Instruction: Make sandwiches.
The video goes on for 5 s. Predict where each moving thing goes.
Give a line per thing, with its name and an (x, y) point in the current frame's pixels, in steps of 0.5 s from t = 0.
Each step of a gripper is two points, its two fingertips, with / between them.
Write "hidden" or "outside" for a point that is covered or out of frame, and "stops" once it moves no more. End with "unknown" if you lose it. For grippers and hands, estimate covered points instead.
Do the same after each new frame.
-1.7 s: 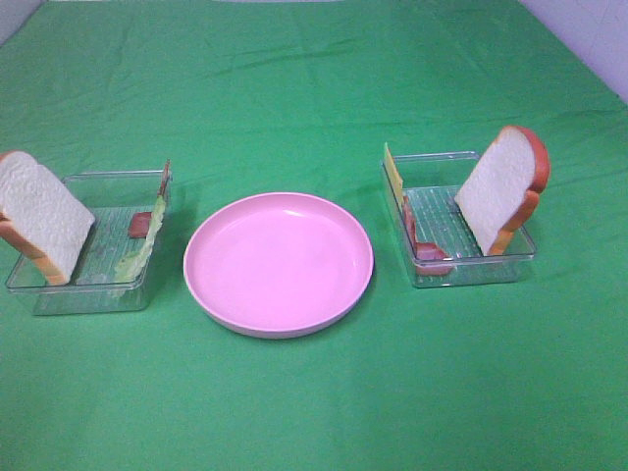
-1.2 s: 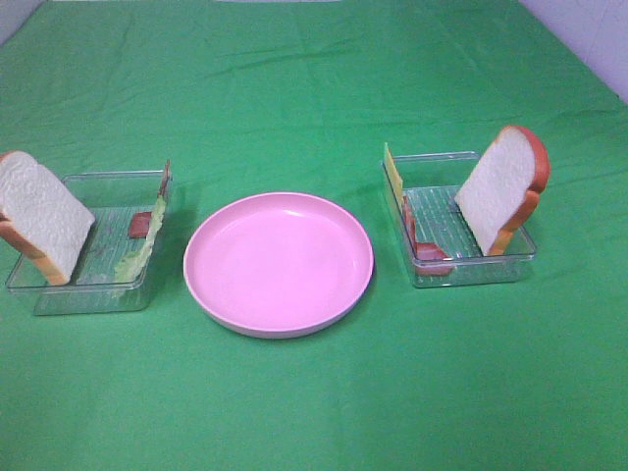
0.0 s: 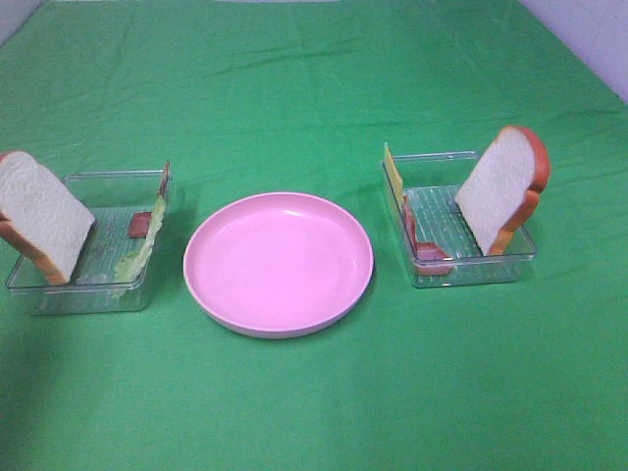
white bread slice: (41, 218) (41, 218) (41, 218) (42, 216) (57, 212) (146, 201) (236, 191) (295, 197) (295, 236) (287, 243) (275, 261)
left gripper: outside outside (0, 188)/(36, 184) (6, 183)/(30, 181) (21, 176)/(39, 175) (108, 167)/(127, 166) (194, 159)/(215, 156) (251, 166)/(278, 159) (250, 201)/(291, 187) (235, 199)/(290, 183) (158, 158)/(224, 155)

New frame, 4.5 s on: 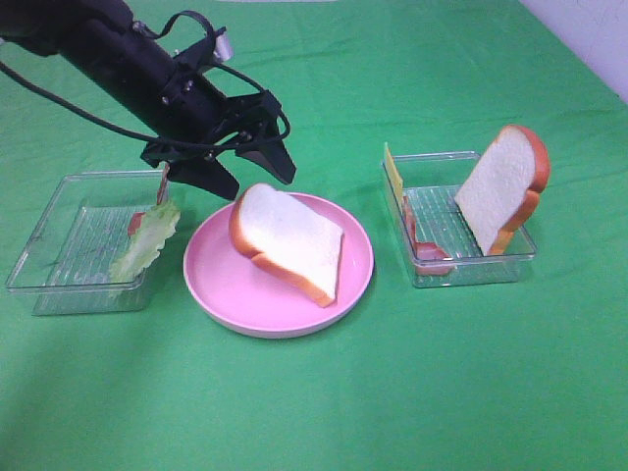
white bread slice: (286, 243) (275, 262) stops
green lettuce leaf: (144, 244) (144, 244) (144, 244) (142, 244) (140, 245) (133, 249) (130, 250) (169, 221) (301, 210) (304, 240) (291, 254)
left gripper: (234, 198)/(289, 183) (153, 155)/(220, 153) (67, 172)/(143, 182) (88, 223)/(162, 247) (112, 235)/(172, 254) (135, 240)/(158, 247) (146, 239)/(154, 241) (177, 203)/(184, 205) (286, 188)/(292, 185) (271, 224)/(278, 221) (243, 238)/(256, 239)

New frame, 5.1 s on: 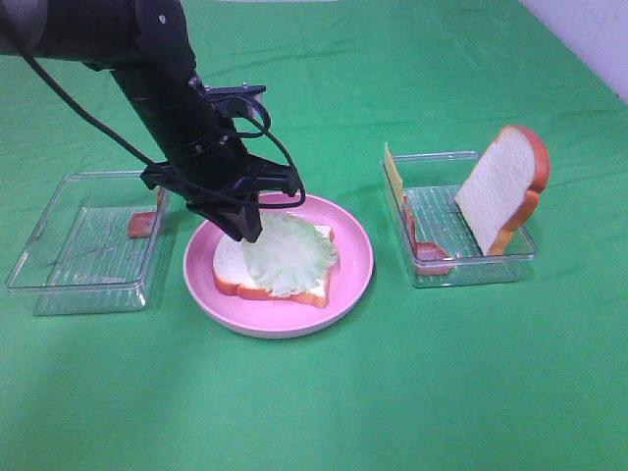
bacon strip: (152, 206) (152, 206) (152, 206) (152, 206) (152, 206) (151, 207) (175, 171) (266, 171) (315, 203) (288, 231) (268, 250)
left gripper: (238, 239)/(253, 240) (203, 177)/(267, 182) (166, 178)/(232, 185) (128, 184)/(193, 191) (129, 185)/(176, 191) (150, 182)/(167, 184) (174, 145)/(180, 145) (258, 144)/(265, 141) (297, 174)/(304, 172) (259, 200)/(267, 200) (228, 186)/(280, 188)

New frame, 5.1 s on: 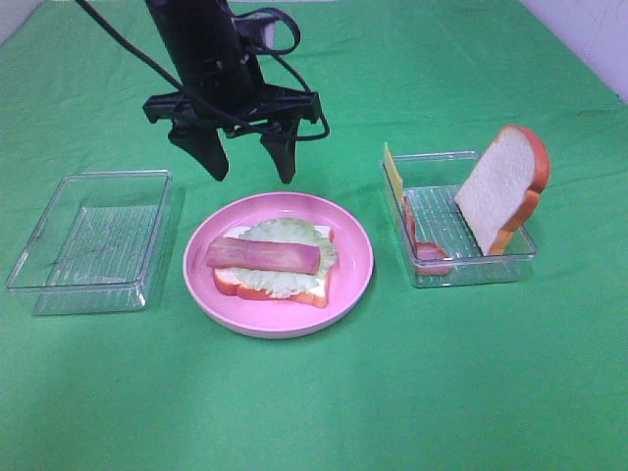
left gripper: (220, 180)/(286, 183) (183, 50)/(261, 53) (44, 41)/(119, 44) outside outside outside outside outside outside outside outside
right gripper: outside outside outside outside outside outside outside outside (394, 205)/(444, 200) (397, 222)/(433, 219) (412, 210)/(419, 211)

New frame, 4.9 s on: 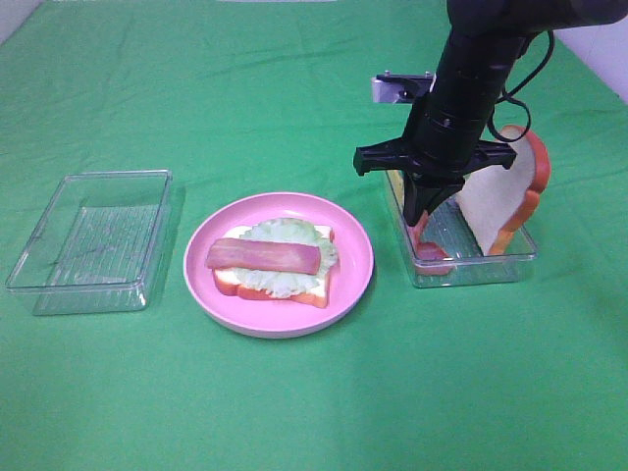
bacon strip: (425, 243) (393, 204) (290, 196) (232, 209) (248, 227) (265, 245) (273, 253) stops
yellow cheese slice: (394, 183) (394, 183) (394, 183) (394, 183) (394, 183) (394, 183) (394, 183) (394, 183) (394, 183) (388, 174) (370, 147)
right gripper: (408, 224)/(415, 225) (394, 176)/(401, 179) (292, 161)/(298, 168) (234, 171)/(247, 177) (256, 184)/(285, 187) (277, 196)/(323, 197) (317, 173)/(371, 168) (358, 154)/(411, 151) (365, 172)/(403, 170) (378, 167)/(393, 166) (366, 134)/(375, 136)

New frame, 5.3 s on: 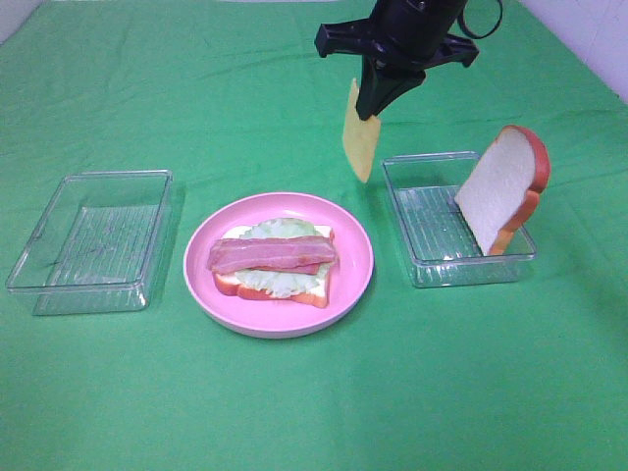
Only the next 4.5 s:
yellow cheese slice: (360, 132) (312, 170) (269, 205) (258, 228) (271, 243) (286, 254) stops
white bread slice: (503, 189) (503, 189) (503, 189) (503, 189) (503, 189) (503, 189) (503, 189) (503, 189) (501, 189) (497, 168)
right gripper: (359, 116)/(366, 120) (309, 148)/(316, 154) (266, 180)/(272, 186) (243, 198)/(269, 208) (254, 187)/(303, 198) (328, 124)/(380, 124) (441, 97)/(507, 91) (489, 136)/(560, 135) (507, 169)/(545, 167) (516, 148)/(538, 146)

